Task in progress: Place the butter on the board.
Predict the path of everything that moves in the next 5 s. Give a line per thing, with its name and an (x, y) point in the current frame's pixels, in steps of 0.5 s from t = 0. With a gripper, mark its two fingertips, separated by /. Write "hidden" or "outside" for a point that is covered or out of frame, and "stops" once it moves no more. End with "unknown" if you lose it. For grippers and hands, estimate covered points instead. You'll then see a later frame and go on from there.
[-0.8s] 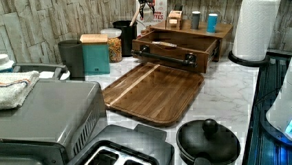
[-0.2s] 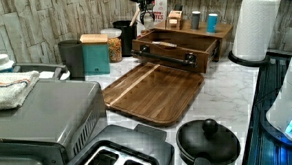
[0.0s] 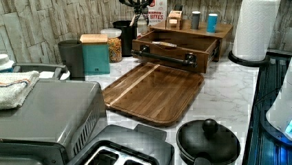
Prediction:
stick of butter: (142, 26) (144, 45) (151, 72) (159, 91) (161, 97) (163, 101) (164, 103) stops
black robot gripper: (136, 26)/(148, 24) (138, 44)/(150, 43) (145, 72)/(157, 68) (152, 91)/(164, 86) (149, 96)/(167, 92) (143, 100)/(168, 96) (140, 102)/(169, 99) (142, 104)/(170, 101) (141, 103)/(170, 100) (140, 102)/(169, 99) (138, 101)/(167, 100)

